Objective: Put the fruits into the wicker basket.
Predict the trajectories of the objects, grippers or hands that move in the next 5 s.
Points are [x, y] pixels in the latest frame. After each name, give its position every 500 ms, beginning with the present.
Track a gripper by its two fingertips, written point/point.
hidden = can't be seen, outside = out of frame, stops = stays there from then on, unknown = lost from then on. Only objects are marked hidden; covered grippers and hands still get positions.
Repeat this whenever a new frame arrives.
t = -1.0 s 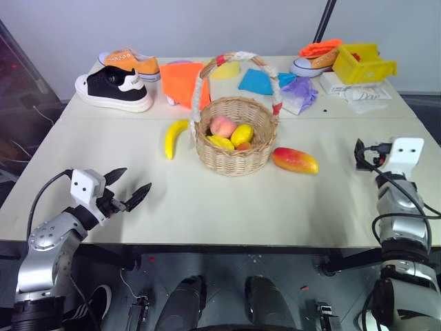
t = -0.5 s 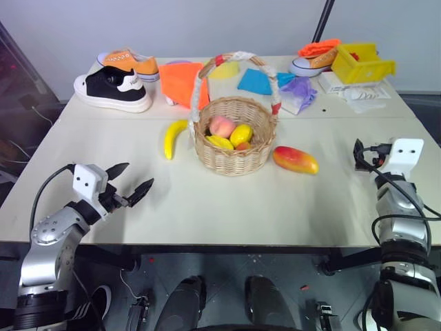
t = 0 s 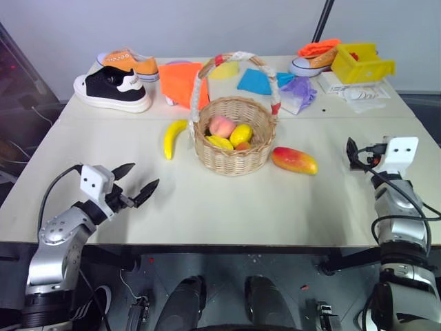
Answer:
red and yellow mango: [295, 160] [295, 160] [295, 160] [298, 160] [303, 159] [288, 136] [241, 114] [242, 125] [243, 133] stops
left gripper: [135, 163]/[159, 179] [156, 171]/[176, 193] [177, 174]/[192, 203] [176, 177]/[193, 205] [175, 174]/[192, 201] [165, 158]/[185, 183] [162, 154]/[184, 175] [142, 149]/[168, 165] [125, 137]/[154, 147] [141, 134]/[169, 142] [154, 133]/[175, 139]
right gripper: [349, 137]/[385, 137] [309, 157]/[335, 143] [287, 163]/[304, 141] [283, 170]/[298, 148] [290, 168]/[303, 151] [273, 148]/[291, 127] [233, 128]/[250, 109] [245, 157]/[264, 131] [253, 179]/[273, 148] [245, 173]/[265, 141] [239, 168]/[259, 137]

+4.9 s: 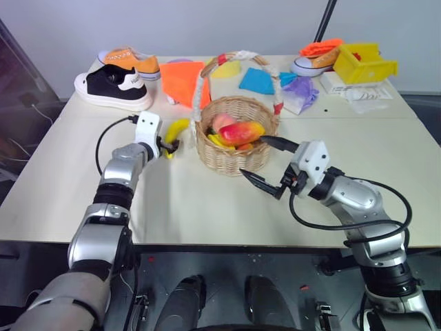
red and yellow mango: [243, 133] [243, 133] [243, 133] [243, 133] [243, 133] [243, 133] [243, 133] [243, 133] [259, 131] [346, 134] [382, 145]
yellow banana: [174, 135] [165, 126] [169, 124] [230, 103] [236, 116] [236, 120] [236, 123] [236, 123] [254, 119] [347, 122] [384, 133]
wicker basket: [236, 127] [236, 127] [236, 127] [236, 127] [236, 127] [236, 127] [236, 127] [237, 126] [251, 123] [341, 124] [376, 134]
pink peach: [225, 125] [225, 125] [225, 125] [225, 125] hidden hidden [225, 125] [225, 125] [238, 120] [330, 119] [369, 128]
yellow starfruit: [220, 143] [220, 143] [220, 143] [220, 143] [220, 143] [220, 143] [220, 143] [220, 142] [232, 135] [315, 130] [351, 137]
left gripper: [154, 134]/[178, 141] [150, 131]/[163, 134] [147, 132]/[163, 138] [208, 109]/[225, 114] [202, 109]/[231, 119] [183, 127]/[210, 145] [165, 146]/[189, 170] [160, 148]/[183, 173] [162, 144]/[185, 169] [190, 132]/[209, 158] [202, 129]/[219, 155]
right gripper: [239, 168]/[259, 138] [239, 166]/[260, 134] [255, 157]/[278, 130] [252, 155]/[275, 127] [258, 149]/[282, 123] [265, 129]/[292, 109] [271, 108]/[301, 95] [270, 106]/[283, 102] [288, 105]/[297, 104] [389, 115]/[399, 114] [425, 134]/[435, 131]

